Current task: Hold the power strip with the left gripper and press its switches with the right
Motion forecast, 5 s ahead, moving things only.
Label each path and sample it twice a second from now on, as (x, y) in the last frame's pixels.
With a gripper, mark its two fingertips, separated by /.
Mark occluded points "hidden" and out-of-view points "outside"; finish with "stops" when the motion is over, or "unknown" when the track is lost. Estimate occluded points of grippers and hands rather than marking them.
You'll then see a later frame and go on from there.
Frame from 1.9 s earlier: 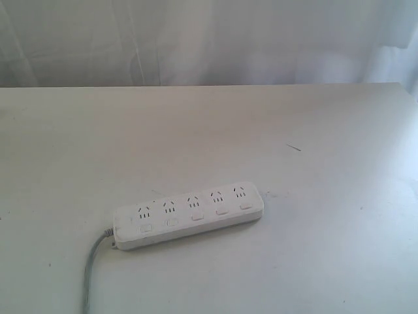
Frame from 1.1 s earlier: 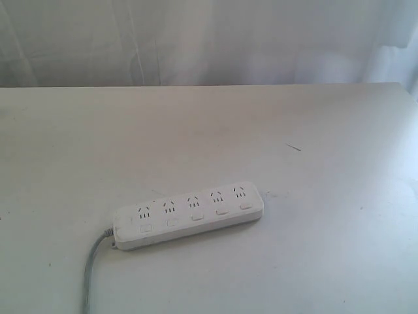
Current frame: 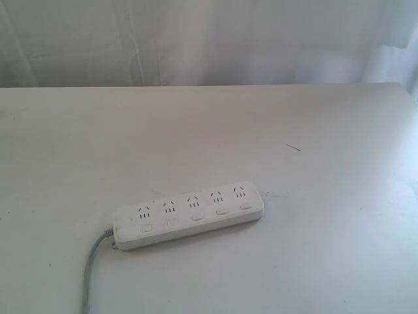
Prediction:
robot's left gripper: outside outside outside (21, 30)/(23, 34) (52, 43)/(54, 47) (40, 19)/(42, 21) (25, 53)/(28, 55) (71, 107)/(72, 111) (133, 157)/(133, 160) (157, 99)/(171, 150) (157, 134)/(168, 185)

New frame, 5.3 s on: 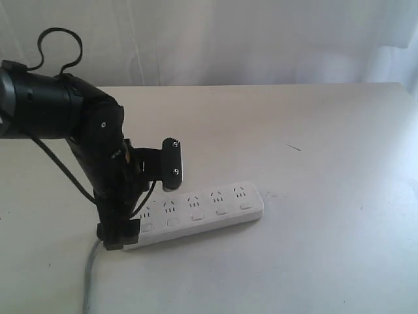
white power strip: (189, 215) (189, 214) (189, 215) (188, 213) (187, 212) (187, 211) (187, 211) (192, 223) (206, 212) (215, 205) (216, 208)
robot's left gripper: (160, 143)/(167, 192) (174, 155)/(179, 201) (170, 159)/(175, 205) (153, 160)/(166, 204) (146, 157)/(163, 197) (150, 154)/(164, 196) (152, 158)/(164, 197) (164, 153)/(161, 196) (181, 137)/(187, 179) (181, 140)/(188, 182) (180, 146)/(188, 187)

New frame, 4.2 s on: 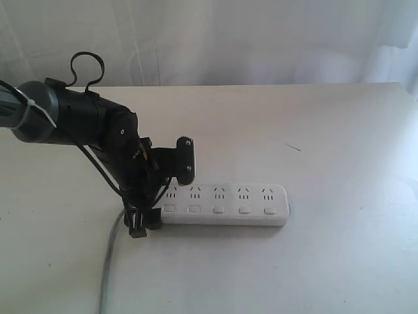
white power strip: (214, 204) (216, 206) (217, 209) (218, 210) (218, 212) (217, 217) (216, 219) (216, 220) (217, 220) (219, 221) (223, 219)
robot's left gripper: (181, 138)/(187, 180) (181, 143)/(189, 184) (180, 146)/(187, 188) (180, 146)/(187, 188) (181, 146)/(187, 188) (178, 152)/(183, 194) (178, 152)/(182, 195) (178, 152)/(182, 195) (178, 152)/(182, 195) (179, 153)/(184, 196) (182, 156)/(191, 197)
robot's right gripper: outside outside outside outside outside (292, 47)/(292, 47) (231, 125)/(231, 125) (249, 194)/(249, 194) (312, 168)/(312, 168) (239, 201)/(239, 201) (223, 212)/(224, 212)

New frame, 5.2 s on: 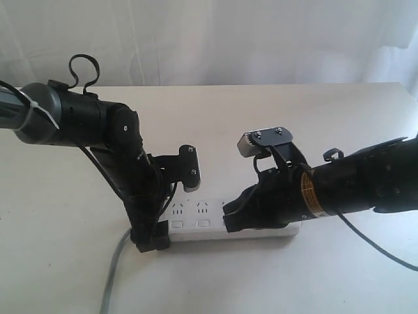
robot's left gripper: (181, 156)/(191, 197) (181, 156)/(190, 197) (181, 156)/(190, 197) (181, 156)/(190, 197) (179, 157)/(189, 198) (178, 161)/(188, 201) stops
robot's right gripper: (223, 214)/(223, 214) (221, 208)/(221, 208) (214, 219)/(214, 219) (216, 221)/(217, 221) (213, 222)/(213, 222) (224, 214)/(224, 214) (219, 207)/(219, 207) (221, 218)/(221, 218) (225, 224)/(226, 224) (224, 230)/(224, 230) (209, 221)/(209, 221)

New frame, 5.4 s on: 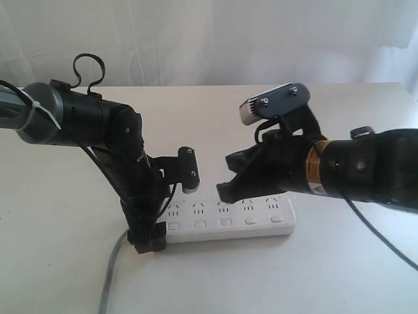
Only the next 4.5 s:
robot's right gripper: (233, 161)/(233, 161) (245, 187)/(245, 187) (236, 219)/(236, 219) (239, 211)/(239, 211) (228, 217)/(228, 217) (245, 217)/(245, 217) (245, 218)/(245, 218) (237, 219)/(237, 219) (250, 219)/(250, 219) (243, 224)/(243, 224)

